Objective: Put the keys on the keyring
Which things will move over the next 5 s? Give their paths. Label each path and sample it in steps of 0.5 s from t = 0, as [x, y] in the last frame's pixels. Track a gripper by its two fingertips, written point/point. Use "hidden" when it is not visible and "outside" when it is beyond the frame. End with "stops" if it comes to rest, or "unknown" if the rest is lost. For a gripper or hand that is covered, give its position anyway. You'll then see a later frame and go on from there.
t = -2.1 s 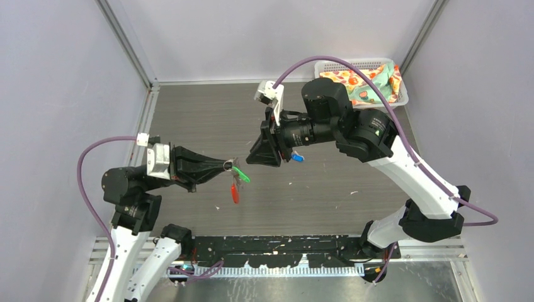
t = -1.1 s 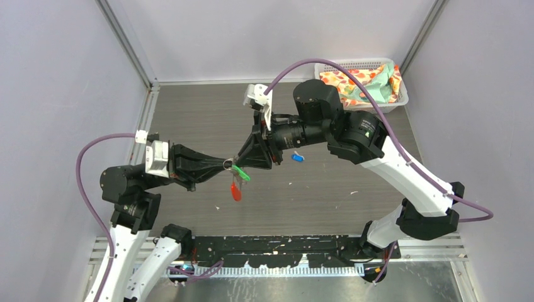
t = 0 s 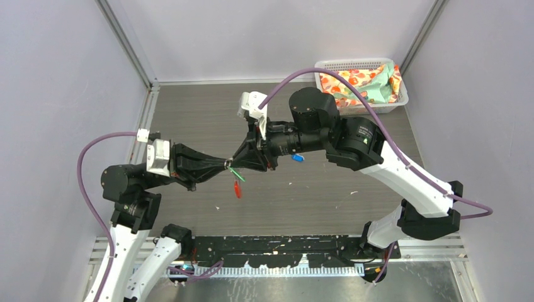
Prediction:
metal keyring holder with red handle: [236, 180] [237, 182] [238, 189] [238, 191] [237, 191] [243, 186] [248, 183] [247, 186] [241, 187] [246, 186] [243, 191]
key with green tag: [237, 175] [239, 174] [242, 180] [243, 183] [243, 183] [242, 181] [242, 180] [246, 182] [245, 182] [245, 182] [241, 186]
robot's left gripper: [231, 161]/[231, 162] [232, 162]/[232, 163] [233, 166]/[233, 167] [234, 169]/[234, 170] [234, 169]/[234, 171] [234, 159]/[236, 179] [230, 159]/[236, 179] [237, 165]/[241, 179] [239, 171]/[241, 181] [240, 176]/[240, 176] [239, 179]/[239, 180]
robot's right gripper: [232, 163]/[233, 158] [233, 164]/[234, 155] [234, 167]/[234, 166] [235, 175]/[235, 170] [236, 173]/[236, 173] [239, 170]/[239, 170] [252, 173]/[252, 173] [249, 171]/[249, 171] [245, 174]/[245, 174] stops

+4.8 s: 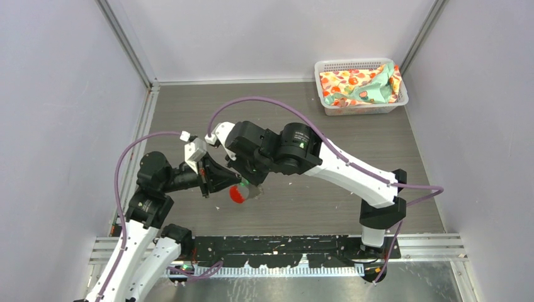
metal keyring holder with red handle: [244, 190] [241, 193] [245, 197] [248, 200] [252, 202] [255, 200] [252, 205] [248, 207] [249, 203] [252, 202] [246, 202]
key with green tag: [244, 184] [237, 190] [236, 195] [237, 197] [248, 198] [254, 198] [250, 200] [245, 199] stops
robot's left gripper: [240, 177]/[240, 178] [235, 180]/[235, 181] [237, 187]/[237, 188] [238, 188]/[238, 189] [236, 187]/[236, 196] [234, 171]/[236, 192] [239, 173]/[239, 191] [242, 184]/[241, 190] [243, 187]/[242, 187] [243, 186]/[243, 187] [242, 181]/[241, 194]
robot's right gripper: [247, 176]/[247, 176] [245, 181]/[245, 181] [249, 183]/[249, 183] [252, 185]/[252, 185] [255, 187]/[255, 187] [257, 188]/[257, 188] [253, 193]/[253, 193] [249, 193]/[249, 193] [250, 190]/[250, 190] stops

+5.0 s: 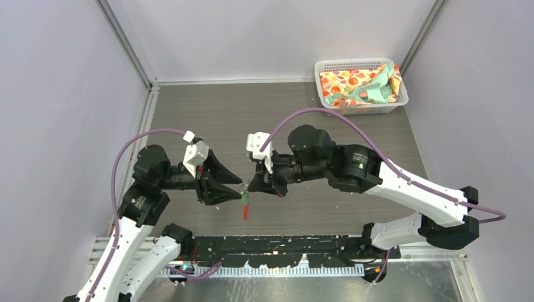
metal keyring holder with red handle: [246, 202] [247, 202] [248, 201] [248, 201] [247, 201] [250, 201] [253, 197] [247, 196] [250, 191] [252, 194] [248, 200]
key with green tag: [244, 199] [244, 197] [244, 196] [244, 195] [243, 196] [245, 194] [247, 187] [244, 190] [247, 186] [246, 190] [240, 196]
robot's left gripper: [242, 181]/[242, 194] [243, 181]/[242, 187] [242, 185]/[242, 186] [243, 185]/[243, 185] [244, 184]/[244, 185] [242, 183]/[242, 190] [241, 171]/[242, 182] [243, 177]/[243, 179] [241, 169]/[242, 183] [237, 168]/[236, 189] [243, 172]/[242, 182]
robot's right gripper: [249, 187]/[249, 187] [245, 188]/[245, 188] [244, 181]/[245, 176] [245, 185]/[247, 175] [244, 184]/[245, 182] [249, 183]/[249, 183] [250, 179]/[250, 179] [247, 180]/[247, 180] [247, 175]/[247, 175] [247, 180]/[247, 180] [244, 180]/[244, 180]

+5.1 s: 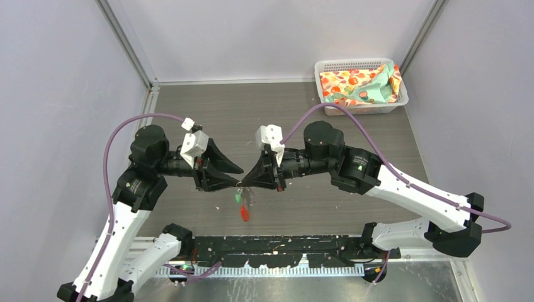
metal keyring holder with red handle: [246, 202] [244, 199] [248, 199] [257, 193] [253, 195] [253, 199] [253, 197] [252, 191] [245, 189] [245, 189] [247, 178]
key with green tag: [238, 198] [239, 194] [240, 195] [242, 193] [241, 194] [242, 198] [242, 196] [245, 187] [242, 178] [238, 179] [238, 170]
robot's left gripper: [242, 173]/[241, 184] [238, 181]/[237, 192] [238, 176]/[238, 185] [240, 178]/[240, 179] [241, 181]/[241, 182] [242, 185]/[242, 186] [242, 185]/[242, 186] [239, 174]/[239, 190] [238, 168]/[240, 183] [240, 176]/[240, 177] [241, 170]/[240, 187]
robot's right gripper: [242, 181]/[242, 181] [242, 179]/[242, 179] [242, 179]/[242, 179] [242, 178]/[242, 178] [241, 181]/[241, 167] [243, 184]/[243, 175] [243, 182]/[243, 182] [248, 176]/[248, 176] [244, 168]/[244, 168] [241, 167]/[241, 167] [242, 157]/[242, 157]

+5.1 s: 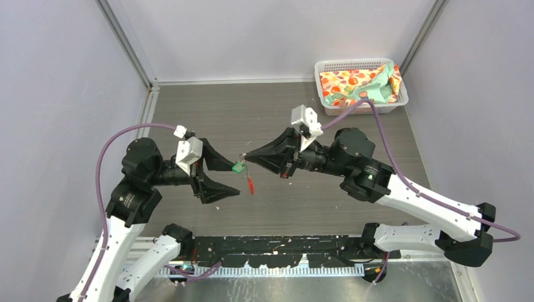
metal keyring holder with red handle: [248, 175] [254, 168] [244, 169] [248, 166] [246, 165] [243, 162] [242, 152] [237, 148] stops
key with green tag: [239, 167] [248, 153] hidden [240, 156] [238, 154] [237, 151] [236, 143] [232, 141] hidden hidden hidden
robot's left gripper: [239, 169]/[240, 190] [234, 176]/[240, 202] [238, 150]/[247, 180] [237, 156]/[242, 191] [237, 156]/[245, 188] [234, 154]/[244, 187] [233, 146]/[246, 175] [239, 151]/[239, 152] [244, 154]/[245, 155] stops
robot's right gripper: [245, 155]/[245, 155] [251, 147]/[251, 147] [243, 142]/[243, 142] [243, 139]/[243, 139] [242, 139]/[242, 139] [241, 132]/[241, 132] [240, 129]/[240, 129] [238, 133]/[238, 132] [256, 154]/[272, 128] [258, 173]/[264, 155] [253, 164]/[253, 163]

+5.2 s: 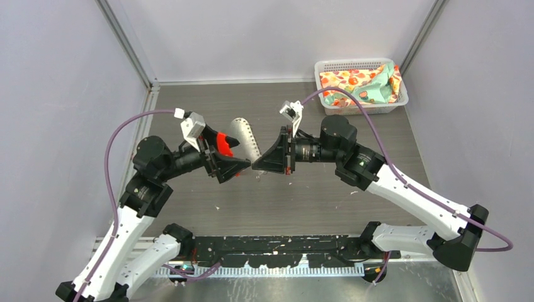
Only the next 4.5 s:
metal keyring holder with red handle: [240, 147] [246, 131] [243, 112] [241, 102] [240, 101] [243, 105] [247, 114] [249, 153] [250, 192] [251, 193]
robot's left gripper: [239, 141]/[249, 160] [202, 143]/[225, 165] [231, 146]/[244, 169] [230, 128]/[243, 146] [237, 128]/[244, 138] [237, 128]/[241, 134] [235, 131]/[236, 132] [239, 145]/[239, 146] [249, 174]/[249, 175] [251, 176]/[251, 177]
robot's right gripper: [254, 164]/[254, 164] [257, 149]/[258, 149] [245, 126]/[246, 126] [242, 119]/[243, 119] [241, 119]/[242, 120] [241, 121]/[242, 121] [242, 121]/[245, 124] [255, 146]/[272, 144] [260, 167]/[266, 152] [269, 179]/[272, 158]

